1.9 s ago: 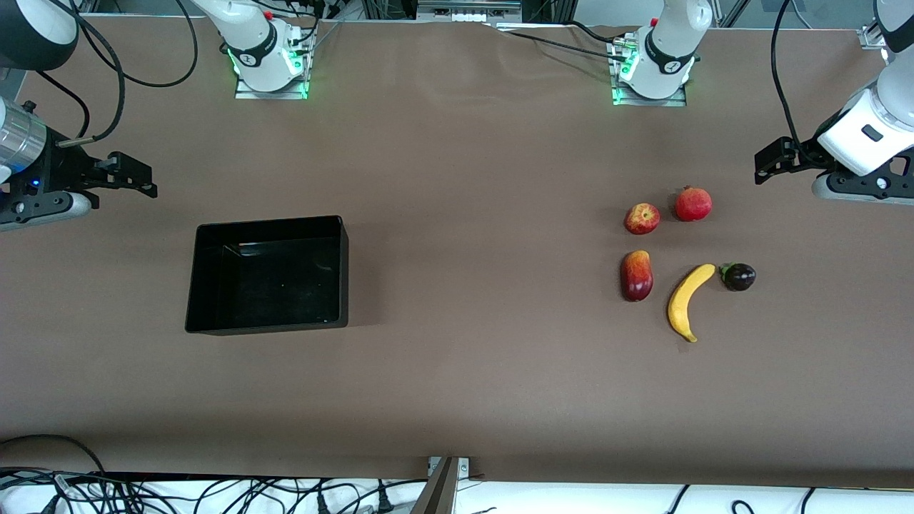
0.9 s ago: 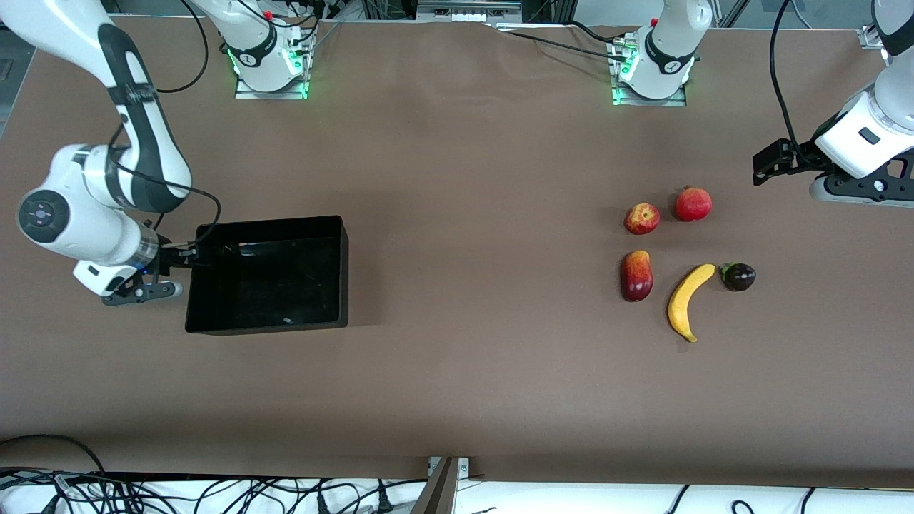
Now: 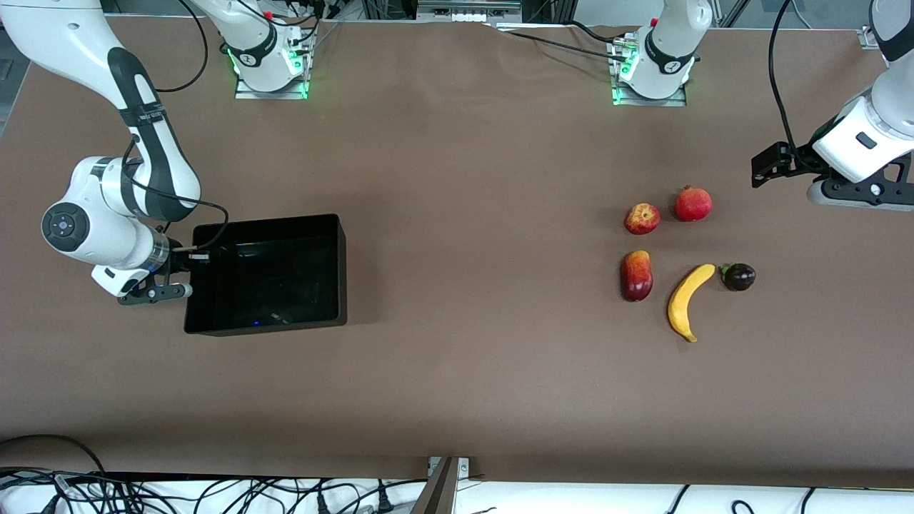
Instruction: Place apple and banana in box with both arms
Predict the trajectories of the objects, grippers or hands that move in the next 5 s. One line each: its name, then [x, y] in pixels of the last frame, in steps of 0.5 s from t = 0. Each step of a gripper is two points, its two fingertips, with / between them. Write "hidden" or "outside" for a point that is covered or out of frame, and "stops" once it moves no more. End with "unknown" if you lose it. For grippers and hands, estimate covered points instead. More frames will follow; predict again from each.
black box: [266, 274] [315, 273] [420, 259] [520, 244] [540, 245] stops
robot's left gripper: [756, 183]/[812, 187] [755, 183]/[811, 187] [750, 187]/[805, 191] [730, 198]/[780, 203] [697, 206]/[743, 217] [659, 204]/[699, 222] [636, 206]/[668, 228] [625, 211]/[649, 228] [654, 212]/[678, 224] [599, 208]/[628, 213] [552, 222]/[577, 226]
robot's right gripper: [198, 269]/[201, 268] [229, 276]/[231, 275] [351, 254]/[353, 253] [444, 234]/[446, 234] [468, 232]/[470, 232] [464, 237]/[478, 237] [369, 258]/[414, 256] [244, 226]/[296, 225] [163, 162]/[215, 159] [119, 163]/[171, 158] [126, 163]/[179, 157]

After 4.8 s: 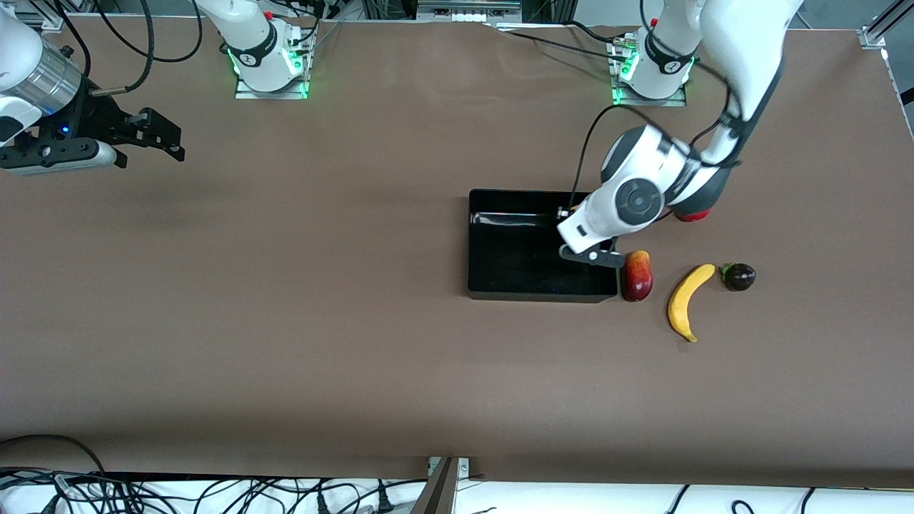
yellow banana: [687, 300] [687, 300] [687, 300] [687, 300] [687, 300] [684, 294] [651, 264] [598, 259] [546, 255] [508, 251] [508, 251]
robot's left gripper: [565, 220]/[591, 225] [547, 222]/[578, 224] [617, 243]/[660, 244] [670, 281]/[707, 300] [669, 282]/[694, 297] [677, 281]/[689, 288] [618, 249]/[634, 252] [517, 236]/[531, 237] [494, 242]/[507, 243] [528, 258]/[566, 258] [639, 245]/[690, 242]
robot's right gripper: [127, 163]/[180, 157] [120, 167]/[174, 161] [104, 172]/[159, 168] [104, 173]/[159, 168] [104, 173]/[159, 168] [103, 173]/[158, 168] [105, 175]/[160, 170] [115, 180]/[170, 174] stops

